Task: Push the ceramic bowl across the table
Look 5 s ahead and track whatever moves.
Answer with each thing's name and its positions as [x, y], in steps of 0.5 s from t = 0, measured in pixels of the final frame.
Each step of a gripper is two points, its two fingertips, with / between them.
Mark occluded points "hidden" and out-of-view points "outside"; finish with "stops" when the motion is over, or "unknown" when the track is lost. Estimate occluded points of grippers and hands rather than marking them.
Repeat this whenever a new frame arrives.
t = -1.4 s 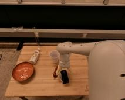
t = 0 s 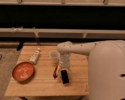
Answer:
robot's right gripper: [57, 75]/[71, 74] [57, 75]/[71, 74] [57, 75]/[70, 73] [50, 73]/[64, 70] [31, 72]/[47, 66] [21, 74]/[35, 66] [15, 78]/[29, 69] [14, 79]/[27, 69] [13, 79]/[27, 70] [14, 81]/[27, 71] [14, 81]/[27, 71]

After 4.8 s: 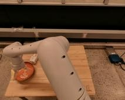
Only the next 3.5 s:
orange ceramic bowl: [23, 72] [23, 72] [24, 72] [28, 72] [33, 73] [39, 73] [44, 73] [46, 73]
robot's right gripper: [14, 81]/[27, 71] [16, 80]/[29, 71] [19, 80]/[32, 72] [23, 80]/[36, 72] [27, 81]/[40, 74] [31, 83]/[45, 77] [34, 84]/[48, 79] [35, 84]/[49, 79]

